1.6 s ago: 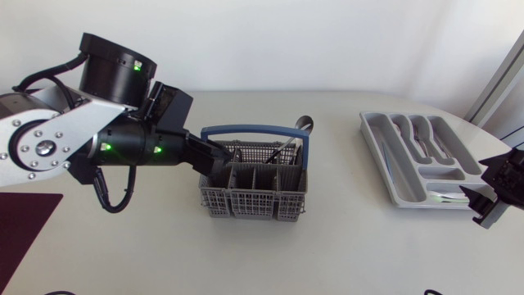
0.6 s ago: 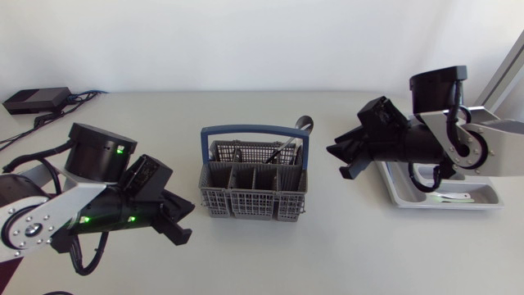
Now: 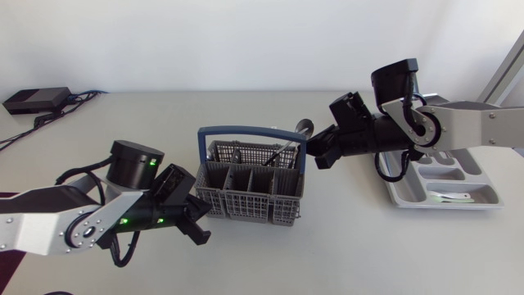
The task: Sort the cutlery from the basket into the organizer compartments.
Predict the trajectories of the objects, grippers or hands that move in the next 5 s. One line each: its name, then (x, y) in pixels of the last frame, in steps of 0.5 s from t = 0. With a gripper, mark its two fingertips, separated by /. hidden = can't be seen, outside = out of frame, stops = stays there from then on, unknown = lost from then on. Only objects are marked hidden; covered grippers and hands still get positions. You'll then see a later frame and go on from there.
gray cutlery basket with blue handle: (251, 179) (249, 181) (248, 183) (250, 185) (254, 188) (259, 191) (260, 192) (260, 192) (260, 192) (257, 187) (250, 186)
large metal spoon: (296, 147) (298, 153) (300, 158) (300, 171) (299, 190) (298, 210) (298, 218) (299, 218) (299, 218) (294, 215) (260, 219)
metal table knife: (280, 152) (279, 156) (277, 161) (276, 169) (274, 178) (272, 187) (271, 191) (271, 191) (271, 191) (269, 187) (254, 193)
small metal spoon: (216, 166) (217, 164) (218, 163) (228, 161) (245, 159) (262, 157) (269, 156) (269, 156) (269, 156) (271, 153) (280, 158)
robot's left gripper: (210, 213)/(210, 213) (197, 201)/(197, 201) (190, 195)/(190, 195) (203, 184)/(203, 184) (215, 173)/(215, 173) (222, 160)/(222, 160) (207, 147)/(207, 147) (211, 214)/(211, 214) (231, 272)/(231, 272) (226, 240)/(226, 240) (209, 224)/(209, 224)
robot's right gripper: (297, 149)/(298, 149) (316, 161)/(316, 161) (330, 162)/(330, 162) (315, 152)/(315, 152) (310, 174)/(310, 174) (301, 200)/(301, 200) (322, 183)/(322, 183) (324, 141)/(324, 141) (311, 136)/(311, 136) (286, 138)/(286, 138) (287, 152)/(287, 152)

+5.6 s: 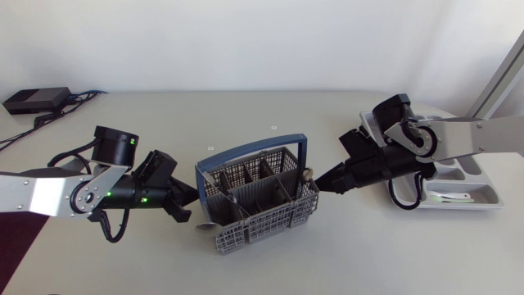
gray cutlery basket with blue handle: (257, 193) (258, 185) (259, 181) stops
large metal spoon: (220, 227) (213, 208) (210, 199) (208, 197) (208, 196) (208, 196) (208, 196) (209, 195) stops
metal table knife: (229, 197) (229, 183) (229, 176) stops
robot's left gripper: (203, 200)/(203, 200) (213, 174)/(213, 174) (215, 168)/(215, 168) (210, 163)/(210, 163) (175, 161)/(176, 163) (174, 185)/(176, 192) (187, 192)/(187, 205) (188, 178)/(187, 192) (195, 196)/(191, 210) (203, 200)/(200, 209) (202, 199)/(201, 200)
robot's right gripper: (309, 189)/(309, 189) (310, 187)/(310, 187) (309, 185)/(309, 185) (321, 180)/(321, 180) (332, 181)/(334, 179) (323, 191)/(332, 182) (320, 194)/(330, 184) (315, 198)/(325, 188) (314, 202)/(323, 191) (313, 205)/(322, 194) (313, 207)/(323, 197)

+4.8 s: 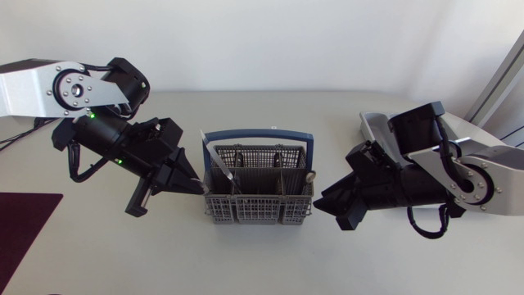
large metal spoon: (210, 194) (210, 188) (210, 182) (200, 174) (185, 178) (204, 198) (230, 209) (243, 208) (248, 206) (277, 196) (363, 142)
robot's left gripper: (203, 197)/(202, 199) (202, 183)/(202, 183) (200, 178)/(200, 179) (186, 168)/(186, 169) (156, 180)/(156, 182) (172, 219)/(172, 220) (212, 223)/(211, 225) (220, 223)/(220, 224) (220, 208)/(217, 214) (232, 84)/(229, 111) (218, 89)/(237, 108)
robot's right gripper: (313, 207)/(322, 197) (313, 207)/(323, 197) (313, 207)/(323, 197) (311, 210)/(320, 199) (311, 206)/(321, 192) (284, 223)/(296, 196) (256, 225)/(265, 195) (241, 218)/(245, 203) (240, 214)/(240, 212) (272, 203)/(272, 203) (373, 142)/(373, 142)

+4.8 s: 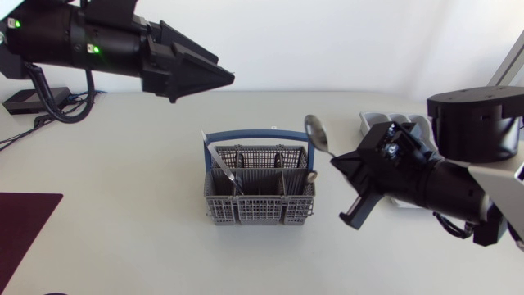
large metal spoon: (332, 154) (410, 123) (414, 125) (414, 130) (416, 136) stops
metal table knife: (228, 173) (228, 173) (228, 173) (228, 173) (228, 173) (228, 173) (228, 173) (228, 173) (229, 172) (232, 166) (224, 134)
robot's left gripper: (220, 69)/(235, 89) (204, 112)/(227, 133) (189, 127)/(216, 146) (189, 132)/(216, 151) (188, 137)/(215, 155) (189, 154)/(216, 172) (192, 170)/(220, 186) (210, 171)/(231, 181) (222, 170)/(236, 176) (242, 171)/(243, 171) (233, 139)/(233, 139)
robot's right gripper: (331, 164)/(331, 164) (410, 133)/(410, 133) (416, 129)/(416, 129) (412, 133)/(412, 133) (406, 139)/(410, 137) (400, 131)/(420, 126) (398, 137)/(421, 129) (400, 138)/(423, 130) (398, 142)/(422, 134) (397, 143)/(421, 134) (385, 137)/(408, 125)

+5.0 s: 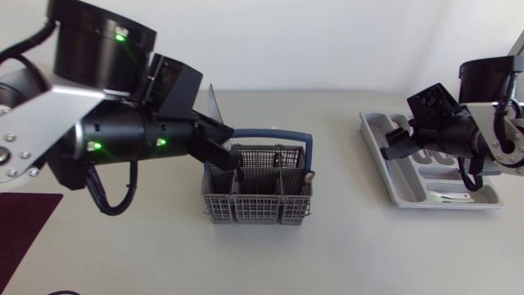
metal table knife: (224, 134) (219, 108) (249, 129) (266, 141) (280, 152) (305, 164) (407, 128) (458, 115) (467, 123) (459, 139) (455, 147)
robot's left gripper: (233, 139)/(233, 139) (231, 115)/(231, 115) (265, 133)/(265, 133) (289, 154)/(289, 154) (293, 153)/(294, 154) (273, 68)/(296, 67) (228, 49)/(253, 42) (222, 114)/(249, 128) (225, 140)/(250, 158) (230, 145)/(256, 166) (224, 156)/(249, 179)
robot's right gripper: (385, 137)/(408, 125) (341, 156)/(360, 133) (300, 189)/(311, 162) (279, 202)/(285, 181) (279, 194)/(279, 191) (296, 211)/(296, 210) (395, 158)/(396, 157) (458, 132)/(460, 131) (463, 140)/(465, 140) (452, 153)/(453, 153) (454, 137)/(471, 136)

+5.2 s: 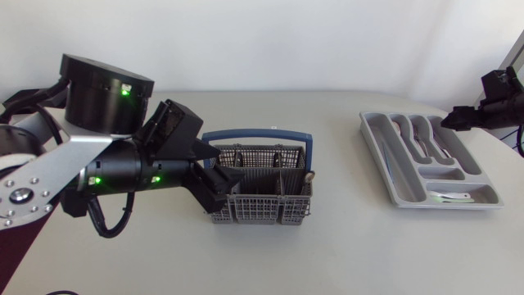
gray cutlery basket with blue handle: (257, 179) (257, 179) (257, 179) (265, 179) (270, 181) (270, 182) (272, 183) (273, 184) (279, 184) (287, 184) (287, 184)
small metal spoon: (302, 188) (302, 188) (302, 188) (309, 188) (312, 186) (312, 186) (312, 187) (312, 188) (314, 189) (326, 184) (366, 152)
robot's left gripper: (220, 159)/(245, 183) (186, 164)/(210, 188) (181, 170)/(202, 191) (191, 177)/(210, 199) (197, 180)/(216, 203) (196, 181)/(215, 205) (198, 182)/(218, 208) (198, 182)/(218, 208) stops
robot's right gripper: (438, 127)/(457, 126) (362, 154)/(377, 153) (324, 168)/(337, 167) (312, 179)/(324, 177) (311, 175)/(322, 173) (314, 172)/(319, 171) (313, 173)/(317, 173) (311, 176)/(314, 175) (312, 181)/(313, 180) (322, 171)/(322, 171) (365, 132)/(365, 132)

